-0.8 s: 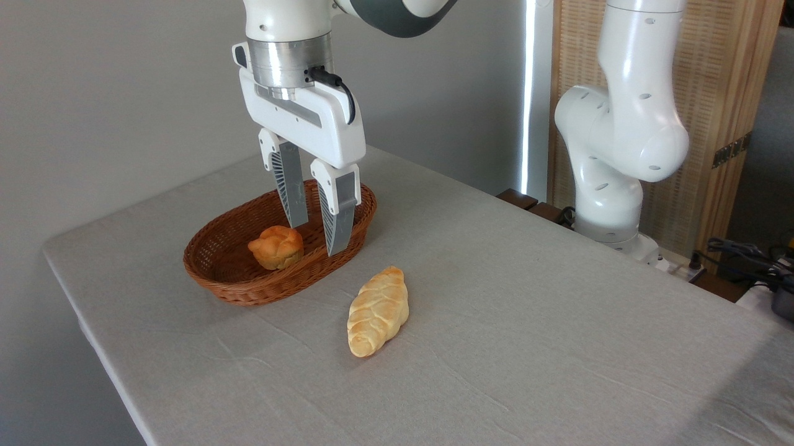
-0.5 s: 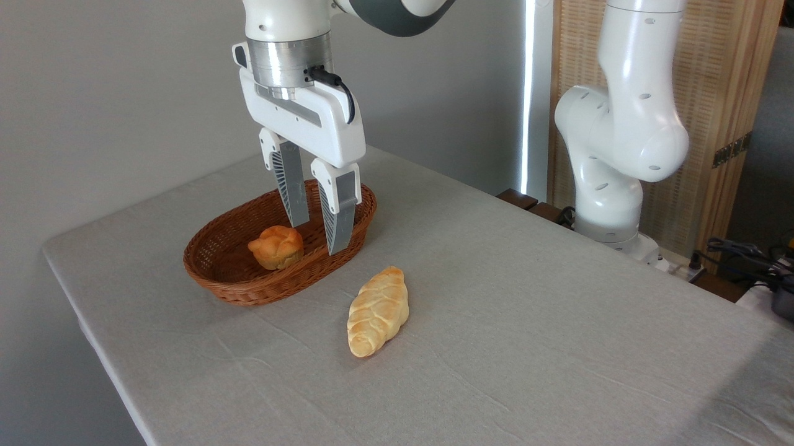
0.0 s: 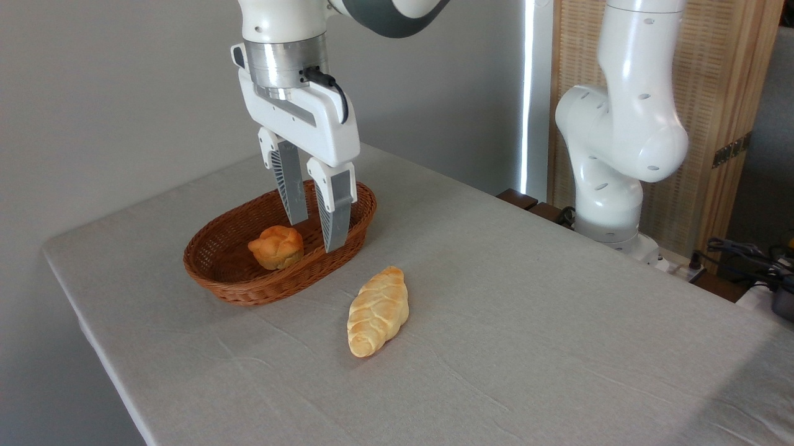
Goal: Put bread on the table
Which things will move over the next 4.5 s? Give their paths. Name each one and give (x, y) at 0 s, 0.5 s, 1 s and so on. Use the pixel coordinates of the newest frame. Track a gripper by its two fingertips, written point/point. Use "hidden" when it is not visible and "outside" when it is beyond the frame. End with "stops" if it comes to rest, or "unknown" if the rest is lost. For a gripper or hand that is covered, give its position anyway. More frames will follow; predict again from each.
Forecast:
round orange bread roll: (277, 248) (277, 248) (277, 248) (277, 249) (277, 250) (267, 226) (266, 221) (301, 307) (319, 345) (319, 346)
robot gripper: (298, 223)/(334, 250) (280, 199)/(309, 225) (271, 217)/(294, 241) (263, 233)/(283, 255) (265, 237)/(281, 255) (258, 211)/(271, 226) (258, 204)/(270, 217) (288, 289)/(307, 305) (297, 324)/(325, 345) (265, 286)/(300, 313)

